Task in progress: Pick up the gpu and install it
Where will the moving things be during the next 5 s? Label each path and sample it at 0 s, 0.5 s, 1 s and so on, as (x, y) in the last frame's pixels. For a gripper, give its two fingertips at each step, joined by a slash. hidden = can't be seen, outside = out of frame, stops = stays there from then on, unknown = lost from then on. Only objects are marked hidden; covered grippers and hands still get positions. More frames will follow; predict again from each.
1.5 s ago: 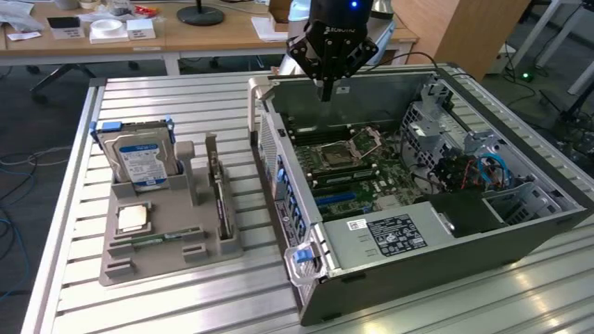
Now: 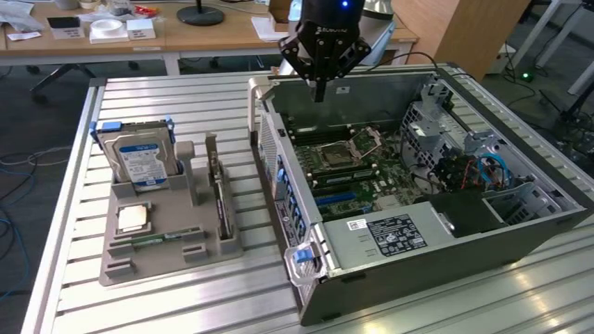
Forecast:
gripper: (316, 99)/(315, 99) (314, 99)/(313, 99) (312, 99)/(311, 99) (309, 100)/(308, 100) (305, 100)/(305, 100) (301, 100)/(301, 100) (298, 100)/(297, 100) (294, 101)/(294, 101) (290, 101)/(290, 101) (286, 101)/(286, 101) (282, 102)/(281, 102)

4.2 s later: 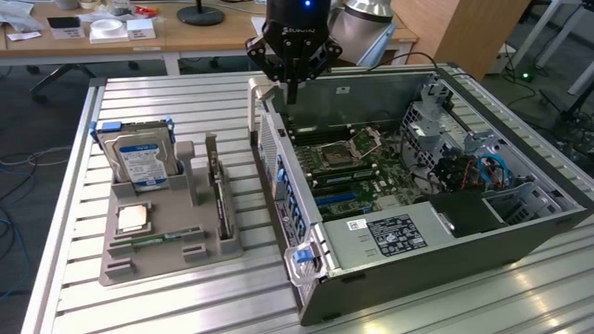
gripper: (289, 101)/(288, 101) (284, 102)/(284, 102) (280, 102)/(279, 102) (274, 102)/(274, 102) (268, 103)/(267, 103) (261, 104)/(261, 104) (254, 104)/(254, 104) (247, 105)/(247, 105) (241, 105)/(241, 105) (235, 106)/(234, 106) (229, 106)/(229, 106)

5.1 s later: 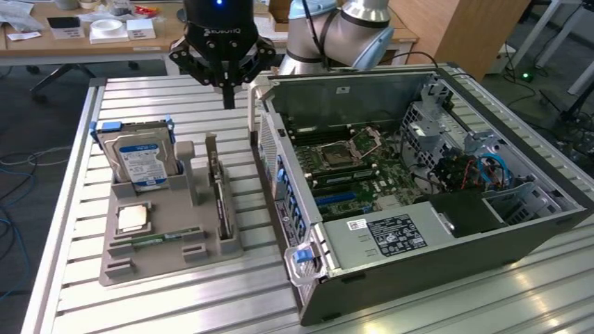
gripper: (228, 106)/(228, 106) (221, 107)/(220, 107) (214, 107)/(214, 107) (211, 108)/(211, 108) (211, 108)/(211, 108) (211, 108)/(210, 108) (210, 108)/(210, 108) (210, 108)/(210, 108) (210, 109)/(210, 109) (211, 112)/(210, 112) (211, 116)/(211, 116)

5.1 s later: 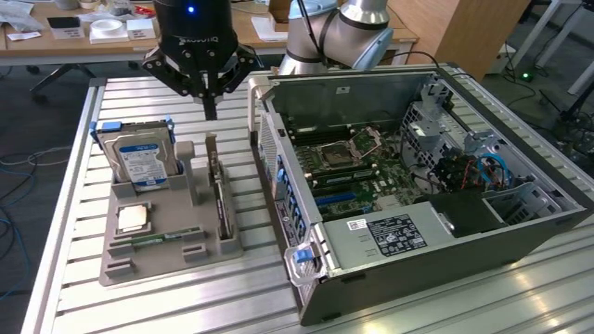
gripper: (211, 117)/(211, 117) (212, 122)/(211, 122) (212, 126)/(212, 126) (212, 130)/(211, 130) (207, 131)/(206, 131) (204, 132)/(203, 132) (204, 132)/(203, 132) (204, 132)/(203, 132) (204, 132)/(203, 132) (204, 132)/(203, 132) (213, 132)/(194, 133)

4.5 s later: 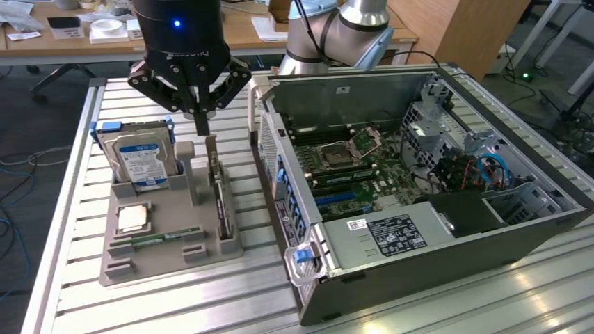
gripper: (204, 132)/(203, 132) (213, 132)/(194, 133) (216, 131)/(191, 133) (217, 135)/(191, 137) (217, 140)/(192, 142) (218, 145)/(193, 147) (218, 150)/(194, 152) (219, 154)/(195, 156) (219, 158)/(196, 160) stops

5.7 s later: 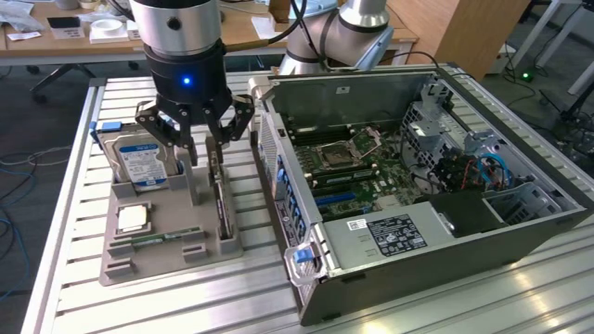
gripper: (219, 160)/(196, 162) (219, 161)/(196, 163) (220, 166)/(197, 168) (220, 170)/(198, 172) (221, 173)/(198, 175) (221, 174)/(199, 176) (221, 175)/(199, 177) (221, 178)/(199, 180) (221, 182)/(200, 184) stops

